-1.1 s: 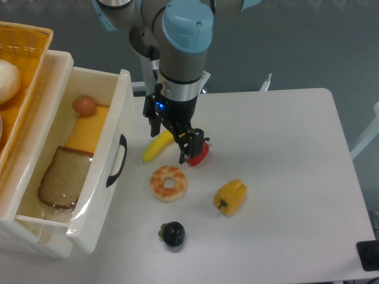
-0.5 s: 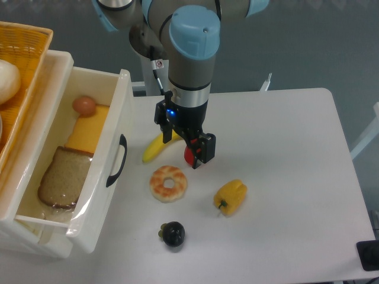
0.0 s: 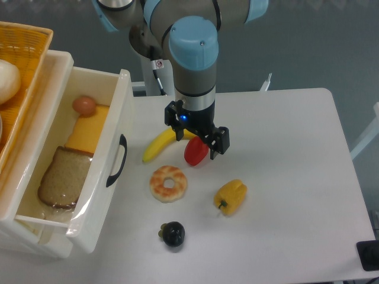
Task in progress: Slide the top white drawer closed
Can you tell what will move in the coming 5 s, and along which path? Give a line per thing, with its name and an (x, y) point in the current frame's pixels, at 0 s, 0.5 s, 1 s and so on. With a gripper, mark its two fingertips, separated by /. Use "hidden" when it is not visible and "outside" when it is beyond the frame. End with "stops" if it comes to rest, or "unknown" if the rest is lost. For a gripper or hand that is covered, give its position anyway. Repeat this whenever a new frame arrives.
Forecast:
white drawer with black handle: (77, 159) (77, 159) (77, 159) (77, 159) (77, 159) (77, 159) (77, 159) (75, 158) (66, 156) (58, 154) (49, 152)
gripper: (213, 156)/(182, 138) (216, 152)/(179, 148) (207, 170)/(172, 165) (187, 183)/(153, 177) (182, 185)/(148, 179) (174, 186)/(141, 178) (167, 186)/(134, 178) (164, 186)/(131, 177) (161, 185)/(128, 175) (151, 182)/(118, 171) (135, 181)/(102, 167)

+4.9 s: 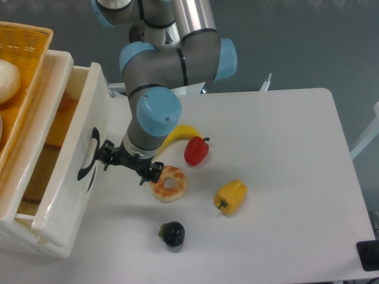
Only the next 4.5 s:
white drawer with black handle: (51, 152) (43, 151) (39, 150) (36, 150) (34, 149) stops
gripper: (139, 180)/(106, 167) (129, 182)/(96, 167) (125, 182)/(93, 166) (122, 182)/(90, 165) (120, 182)/(88, 165) (119, 182)/(87, 164) (119, 182)/(87, 164) (156, 186)/(127, 164) (195, 166)/(174, 139) (241, 146)/(223, 118)

